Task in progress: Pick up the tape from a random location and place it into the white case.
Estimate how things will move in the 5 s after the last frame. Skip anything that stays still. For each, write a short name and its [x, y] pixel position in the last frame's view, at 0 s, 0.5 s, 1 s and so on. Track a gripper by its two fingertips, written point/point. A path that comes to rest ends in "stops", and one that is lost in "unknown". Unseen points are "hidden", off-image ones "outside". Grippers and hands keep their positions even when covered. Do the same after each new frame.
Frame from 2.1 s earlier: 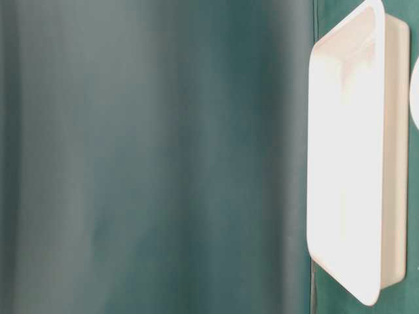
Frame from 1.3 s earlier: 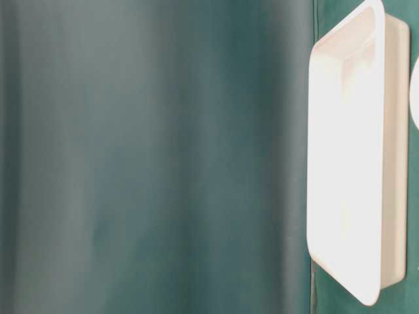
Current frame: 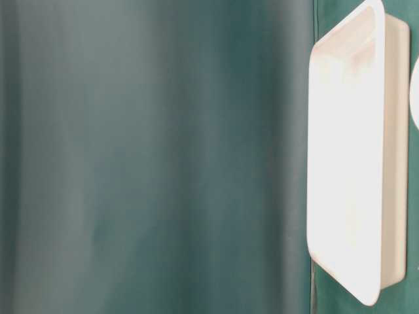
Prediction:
left gripper: outside [85, 218]/[105, 209] [99, 91]/[116, 103] [152, 71]/[158, 87] [206, 55]/[201, 74] [240, 57]/[230, 71] [253, 63]/[247, 69] [257, 63]/[251, 67] [287, 65]/[281, 68] [353, 71]/[349, 75] [418, 82]/[418, 88]

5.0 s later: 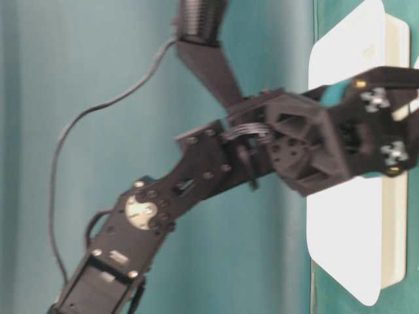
white tape roll: [418, 94] [418, 94] [418, 96] [418, 101] [418, 103] [373, 97] [254, 104] [198, 109] [166, 112] [135, 115] [129, 116]
left gripper: [418, 82]/[418, 88] [418, 90]/[418, 96] [418, 97]/[418, 102] [418, 101]/[418, 105] [418, 99]/[418, 102] [400, 90]/[395, 94] [277, 98]/[273, 101] [215, 103]/[211, 106] [181, 108]/[177, 110] [147, 112]/[143, 114] [140, 113]/[137, 114]

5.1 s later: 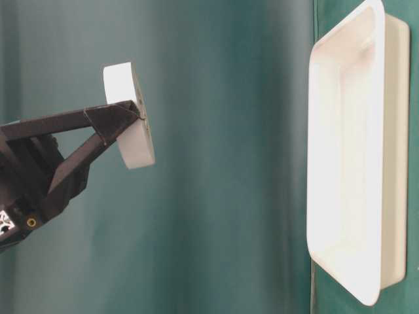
white tape roll: [129, 116] [131, 116] [143, 135] [150, 148] [151, 149] [152, 150] [187, 146] [254, 148] [302, 151] [325, 153] [345, 153]
left gripper: [140, 113]/[137, 114] [142, 113]/[139, 115] [152, 127]/[149, 129] [159, 137]/[156, 139] [159, 138]/[157, 140] [161, 139]/[158, 141] [197, 135]/[195, 137] [269, 137]/[266, 139] [319, 140]/[317, 142] [344, 141]/[341, 143] [359, 142]/[353, 147]

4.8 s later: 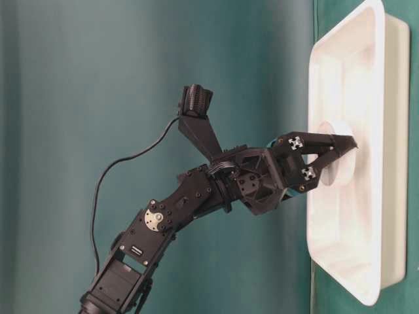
white tape roll: [336, 153] [356, 152] stops
left gripper: [356, 143]/[353, 145] [363, 141]/[353, 150] [328, 146]/[325, 151] [255, 151]/[250, 159] [198, 154]/[191, 163] [187, 150]/[184, 154] [137, 198]/[139, 205] [86, 282]/[90, 288] outside outside outside

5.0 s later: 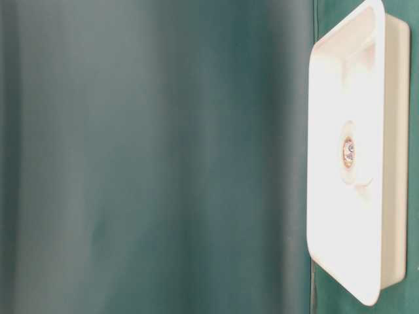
right gripper: outside outside outside outside [157, 154]/[146, 192] [134, 313]/[128, 313] outside outside outside outside outside

